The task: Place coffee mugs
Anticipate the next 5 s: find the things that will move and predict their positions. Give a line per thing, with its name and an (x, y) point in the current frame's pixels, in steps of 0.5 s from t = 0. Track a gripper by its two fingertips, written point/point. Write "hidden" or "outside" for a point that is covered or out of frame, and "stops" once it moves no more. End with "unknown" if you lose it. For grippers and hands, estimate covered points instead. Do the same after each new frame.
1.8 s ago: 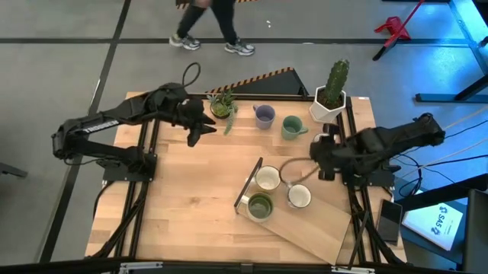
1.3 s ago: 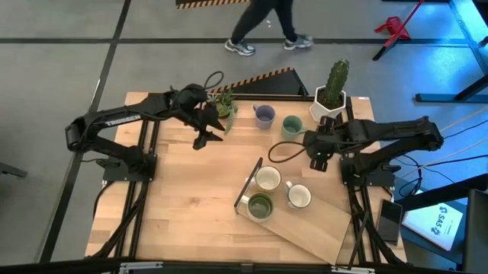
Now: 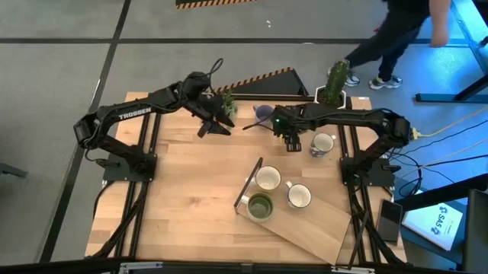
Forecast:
teal green mug: hidden hidden hidden (294, 142) (314, 176) (338, 203) (336, 208) (334, 210) stops
robot's left gripper: (234, 127)/(231, 134) (236, 125)/(233, 131) (234, 124)/(231, 130) (223, 119)/(219, 127) (216, 117)/(211, 126) (217, 115)/(212, 124) (217, 113)/(214, 122) (217, 114)/(213, 123) (217, 114)/(213, 123) (217, 114)/(214, 123) (212, 105)/(213, 114)
robot's right gripper: (286, 138)/(286, 127) (290, 140)/(290, 135) (283, 130)/(283, 129) (292, 136)/(292, 136) (315, 191)/(315, 191) (343, 221)/(343, 221) (334, 219)/(334, 219) (330, 225)/(330, 225) (329, 224)/(329, 224) (329, 226)/(330, 220) (327, 228)/(328, 218)

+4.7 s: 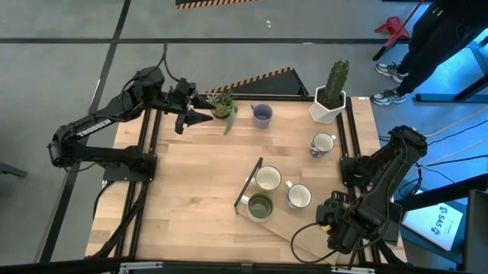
blue and white patterned mug: (322, 145) (322, 145) (322, 145) hidden hidden hidden hidden hidden (291, 129) (289, 176) (307, 226)
robot's left gripper: (216, 109)/(213, 118) (211, 110)/(212, 119) (203, 112)/(203, 116) (200, 130)/(197, 137) (216, 124)/(209, 134) (216, 117)/(212, 126) (219, 116)/(217, 123) (219, 117)/(218, 124) (215, 123)/(212, 130) stops
robot's right gripper: (327, 227)/(328, 218) (326, 216)/(327, 205) (304, 154)/(308, 145) (311, 149)/(315, 140) (313, 153)/(319, 142) (310, 156)/(316, 145) (312, 156)/(315, 151) (311, 157)/(311, 157) (296, 140)/(296, 140) (293, 185)/(293, 185) (315, 246)/(315, 246)

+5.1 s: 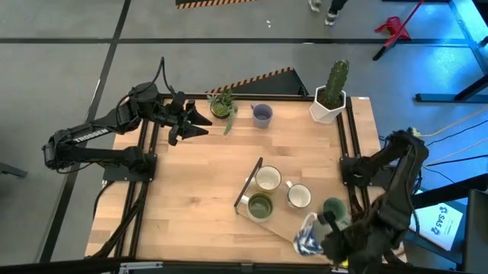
blue and white patterned mug: (311, 235) (323, 245) (324, 245) (323, 241) (323, 241) (323, 241) (323, 241) (323, 241) (323, 241) hidden (323, 241)
robot's left gripper: (212, 124)/(208, 132) (212, 124)/(209, 131) (213, 117)/(211, 124) (213, 117)/(211, 124) (213, 117)/(211, 124) (213, 114)/(212, 122) (213, 114)/(212, 121) (213, 114)/(212, 121) (213, 115)/(212, 123) (208, 117)/(206, 125) (198, 112)/(196, 120)
robot's right gripper: (320, 252)/(320, 252) (330, 265)/(330, 265) (322, 262)/(322, 262) (315, 252)/(315, 251) (320, 251)/(320, 250) (317, 250)/(317, 249) (314, 251)/(315, 249) (310, 254)/(313, 247) (310, 246)/(313, 239) (275, 187)/(278, 180) (253, 116)/(255, 109)

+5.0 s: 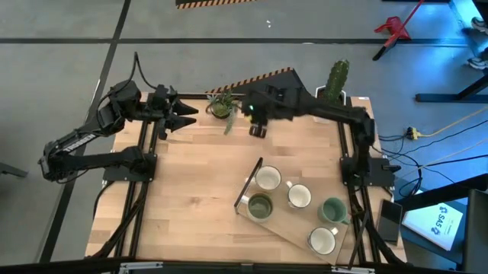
purple mug: hidden (262, 116) hidden hidden hidden (255, 150) (277, 205) (287, 226) (289, 224) stops
robot's left gripper: (198, 112)/(196, 120) (197, 108)/(197, 115) (196, 105)/(196, 112) (195, 103)/(196, 109) (195, 104)/(196, 110) stops
robot's right gripper: (253, 116)/(255, 109) (253, 119)/(254, 109) (257, 127)/(258, 118) (257, 125)/(257, 125) (255, 126)/(255, 126) (261, 162)/(261, 162) (289, 231)/(289, 231) (299, 239)/(299, 239) (297, 237)/(297, 237) stops

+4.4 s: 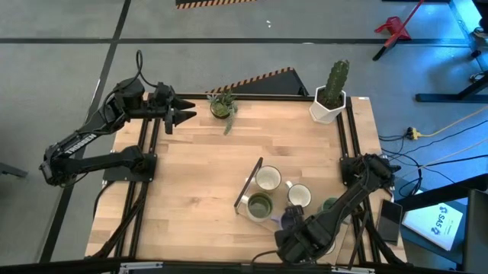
robot's left gripper: (195, 106)/(196, 113) (195, 106)/(196, 113) (195, 106)/(196, 113) (195, 109)/(195, 115) (181, 94)/(178, 102) (174, 112)/(166, 120) (174, 127)/(164, 136) (184, 136)/(178, 144) (189, 140)/(185, 147) (192, 141)/(190, 148) (193, 158)/(189, 166)
robot's right gripper: (294, 236)/(294, 236) (294, 235)/(294, 235) (293, 236)/(293, 233) (291, 239)/(289, 229) (288, 167)/(290, 157) (319, 143)/(319, 132) (302, 153)/(301, 143) (312, 147)/(312, 137) (310, 150)/(311, 142) (309, 151)/(310, 143) (306, 162)/(305, 154)

